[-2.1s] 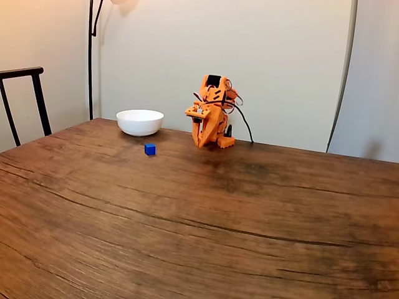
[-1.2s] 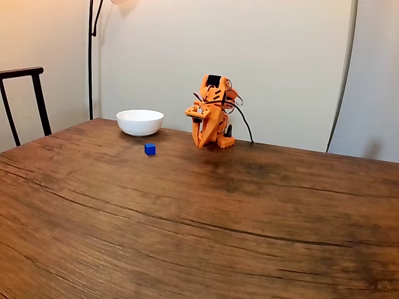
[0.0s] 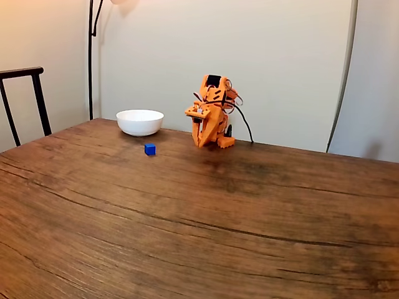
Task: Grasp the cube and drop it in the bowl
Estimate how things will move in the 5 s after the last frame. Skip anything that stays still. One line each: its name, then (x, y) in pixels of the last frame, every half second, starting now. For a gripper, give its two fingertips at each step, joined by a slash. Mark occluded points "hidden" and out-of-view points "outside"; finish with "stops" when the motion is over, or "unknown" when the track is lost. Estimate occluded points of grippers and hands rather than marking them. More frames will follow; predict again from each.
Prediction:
gripper: (197, 144)/(197, 144) (197, 144)/(197, 144) (197, 144)/(197, 144) (197, 144)/(197, 144) (198, 144)/(198, 144) (186, 137)/(186, 137) (171, 126)/(171, 126) (169, 109)/(169, 109) (160, 95)/(160, 95) (160, 105)/(160, 104) (156, 117)/(155, 117)

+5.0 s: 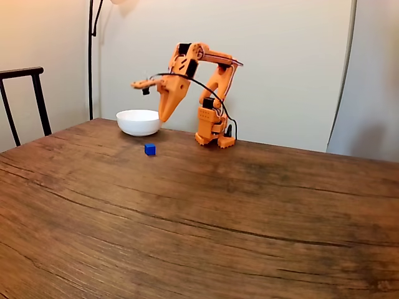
gripper: (156, 117)/(155, 117) (151, 123)/(135, 117) (154, 129)/(133, 121) (149, 140)/(131, 131) (143, 156)/(128, 146) (139, 159)/(128, 151) (144, 159)/(133, 152) (145, 159)/(134, 152) (146, 159)/(141, 156) (146, 159)/(142, 157) (143, 158)/(139, 156)

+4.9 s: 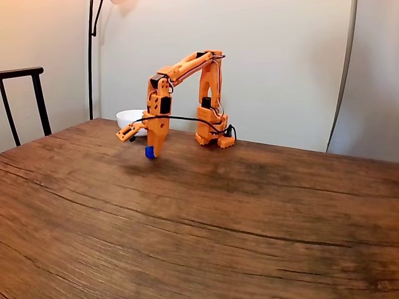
blue cube: (150, 152) (144, 142) (146, 112) (156, 92) (151, 78) (147, 89) (143, 108) hidden hidden hidden hidden
gripper: (145, 159)/(141, 156) (137, 149)/(134, 147) (139, 116)/(136, 115) (150, 94)/(148, 93) (141, 74)/(143, 75) (138, 83)/(141, 84) (133, 98)/(137, 99) (130, 96)/(138, 99) (148, 81)/(148, 82) (182, 75)/(181, 75) (206, 83)/(204, 83)

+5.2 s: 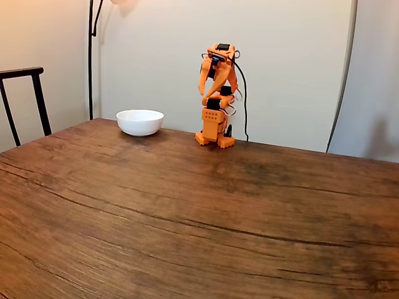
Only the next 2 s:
gripper: (206, 83)/(204, 83) (211, 87)/(209, 88) (209, 124)/(207, 124) (215, 134)/(213, 133) (200, 131)/(198, 131)

